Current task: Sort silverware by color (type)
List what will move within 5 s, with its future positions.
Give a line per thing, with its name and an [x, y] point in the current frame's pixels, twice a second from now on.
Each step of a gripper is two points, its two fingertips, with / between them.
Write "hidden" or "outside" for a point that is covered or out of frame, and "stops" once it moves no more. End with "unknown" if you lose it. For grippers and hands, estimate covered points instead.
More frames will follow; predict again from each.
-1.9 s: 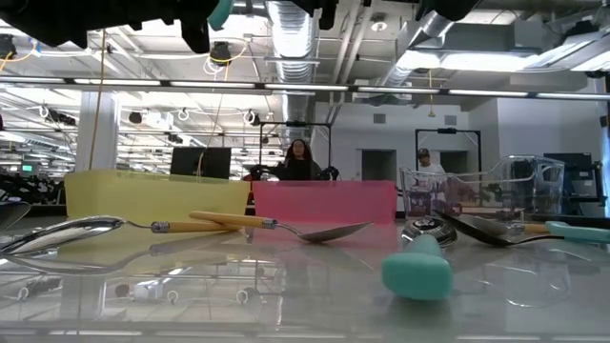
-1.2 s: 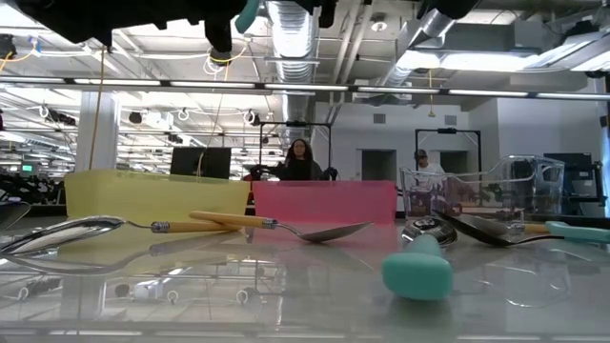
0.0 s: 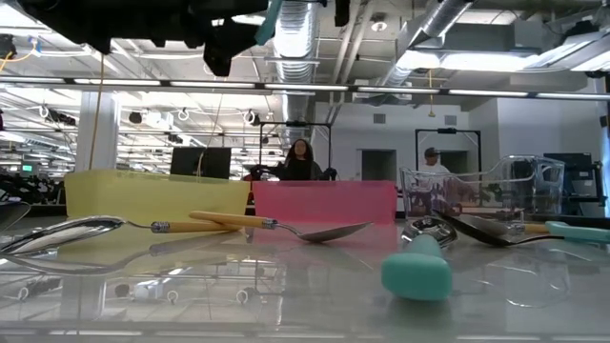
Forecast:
teal-handled spoon: [273, 11] [315, 6] [317, 6] [319, 18] [327, 75] [330, 131] [330, 158] hidden hidden hidden hidden
robot's left gripper: [272, 27]/[266, 3] [239, 9]/outside outside outside outside outside outside outside outside outside outside
robot's right gripper: outside outside outside outside [315, 57]/[318, 60] [313, 126]/[316, 127] [322, 168]/[325, 168] [324, 181]/[331, 180] [300, 137]/[306, 142] [323, 80]/[326, 85] [341, 40]/[345, 49]

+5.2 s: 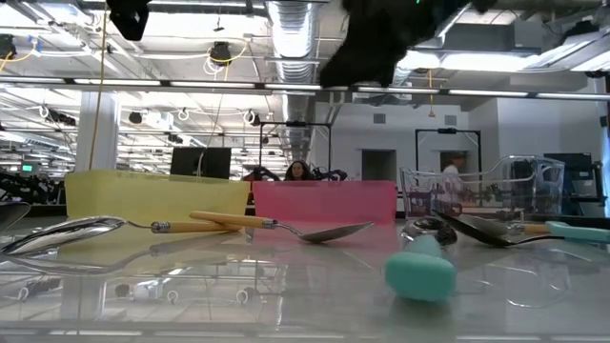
robot's left gripper: outside outside outside [167, 24]/[162, 4] [169, 15]/outside outside [148, 23]/[138, 2] [150, 38]/[141, 17] [149, 43]/[140, 24] stops
robot's right gripper: [317, 88]/[321, 96] [312, 131]/[316, 135] outside/[366, 2] [453, 20]/[454, 28] [476, 80]/[478, 87] [481, 124]/[485, 133] [509, 158]/[511, 167] [507, 179]/[516, 189] [469, 162]/[473, 167] [507, 205]/[494, 200] [533, 237]/[512, 228]

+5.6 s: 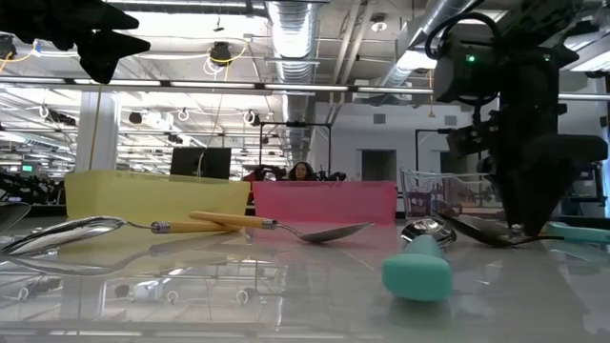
yellow-handled spoon: [513, 227] [511, 226] [413, 180] [311, 83] [287, 62] [264, 40] [253, 31] [247, 27] [247, 27] [245, 26] [243, 22]
robot's left gripper: [149, 46]/[139, 28] [149, 46]/[139, 28] [150, 47]/[142, 29] [161, 34]/[153, 14] [173, 52]/[165, 29] [198, 66]/[192, 41] [228, 58]/[222, 31] [247, 58]/[240, 30] [248, 64]/[242, 36] [223, 63]/[209, 33] [189, 57]/[173, 27]
robot's right gripper: [531, 247]/[518, 242] [510, 237]/[507, 235] [396, 181]/[397, 180] [304, 80]/[307, 83] [274, 77]/[278, 81] [256, 32]/[258, 38] [247, 24]/[250, 30] [243, 16]/[246, 22] [243, 15]/[245, 21] [242, 14]/[245, 20] [238, 9]/[241, 15]

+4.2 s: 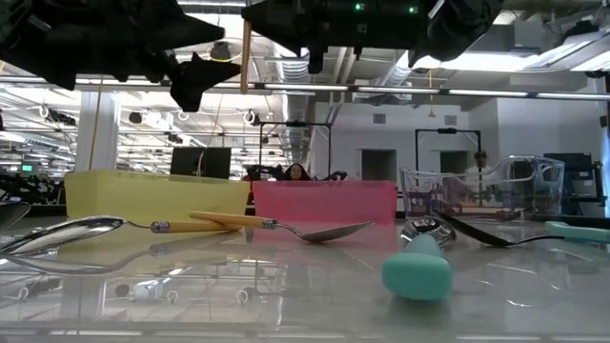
yellow-handled spoon: [247, 27] [244, 25] [243, 21] [217, 22] [189, 36] [168, 79] [169, 123] [180, 149] hidden hidden hidden
robot's left gripper: [242, 65]/[230, 34] [208, 57]/[192, 25] [182, 59]/[165, 29] [173, 45]/[154, 13] [159, 35]/[137, 0] [147, 16]/outside [147, 19]/outside [147, 21]/outside [148, 21]/outside [148, 26]/outside [148, 31]/outside
robot's right gripper: [243, 14]/[245, 20] [240, 13]/[243, 19] [240, 9]/[242, 15] [218, 10]/[221, 15] [187, 26]/[190, 31] [160, 70]/[164, 75] [160, 118]/[165, 122] [177, 148]/[183, 150] [183, 157]/[191, 158] [184, 157]/[192, 159] [204, 77]/[210, 78]

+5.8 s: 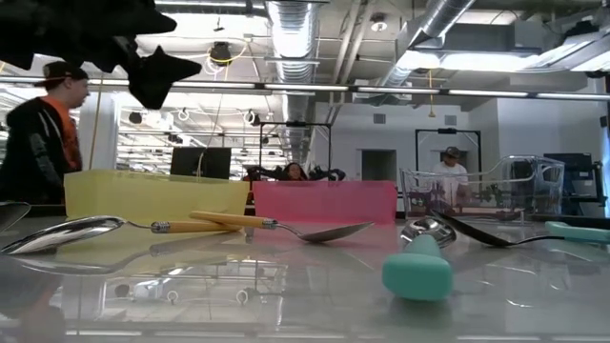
teal-handled spoon: [8, 214] [8, 214] [8, 214] [8, 214] [8, 214] [8, 214] [8, 214] [8, 214] [9, 217] [11, 220] [8, 199]
robot's left gripper: [201, 63]/[180, 26] [231, 78]/[206, 47] [51, 41]/outside outside outside outside outside outside outside outside outside
robot's right gripper: outside outside outside outside/[530, 7] outside/[519, 7] outside/[513, 8] outside/[501, 8] outside/[494, 7] outside/[492, 4] outside/[492, 4] outside

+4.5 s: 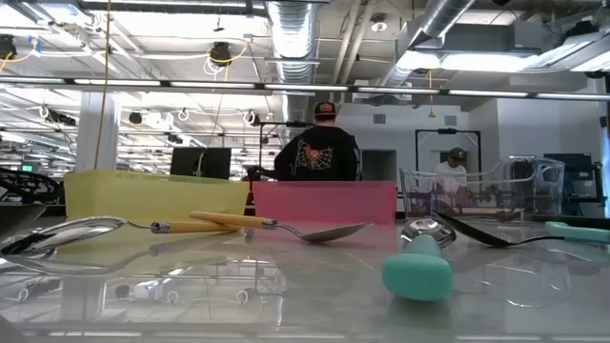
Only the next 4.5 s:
teal-handled spoon: [11, 220] [8, 199] [11, 144] hidden hidden [96, 7] [107, 9] [124, 12] [123, 14] [90, 11]
robot's right gripper: outside/[492, 4] outside outside outside outside outside [298, 5]/[301, 23] outside outside outside

